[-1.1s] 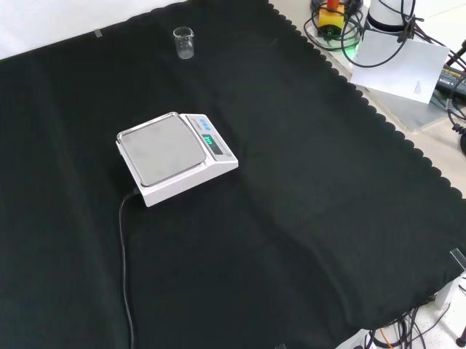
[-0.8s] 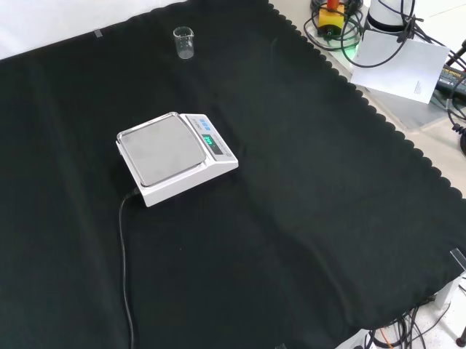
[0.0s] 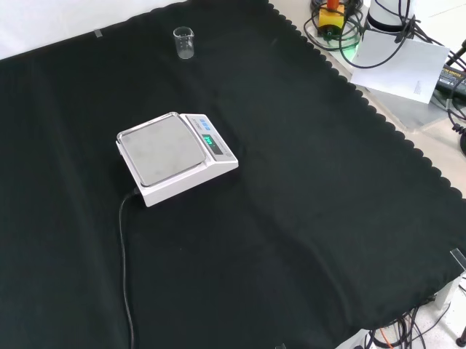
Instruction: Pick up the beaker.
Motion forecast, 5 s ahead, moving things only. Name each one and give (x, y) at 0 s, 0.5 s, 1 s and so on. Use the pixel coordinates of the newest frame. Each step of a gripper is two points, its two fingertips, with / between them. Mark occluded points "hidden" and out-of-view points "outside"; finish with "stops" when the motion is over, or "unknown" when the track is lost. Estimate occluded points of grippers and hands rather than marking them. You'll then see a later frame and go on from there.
black and white gripper: outside outside outside outside outside outside outside (157, 26)/(183, 27) (157, 30)/(185, 31) (158, 34)/(188, 34) (160, 41)/(190, 41)

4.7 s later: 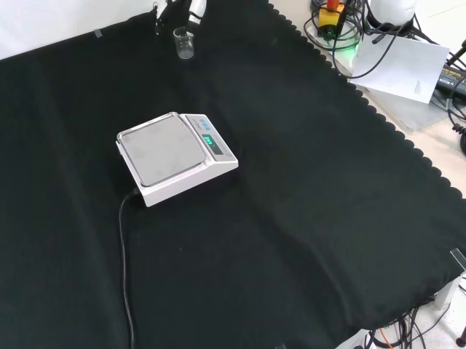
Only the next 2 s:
black and white gripper: (159, 36)/(189, 36) (162, 44)/(191, 44) (165, 52)/(192, 51) (170, 52)/(191, 49) (172, 46)/(190, 43)

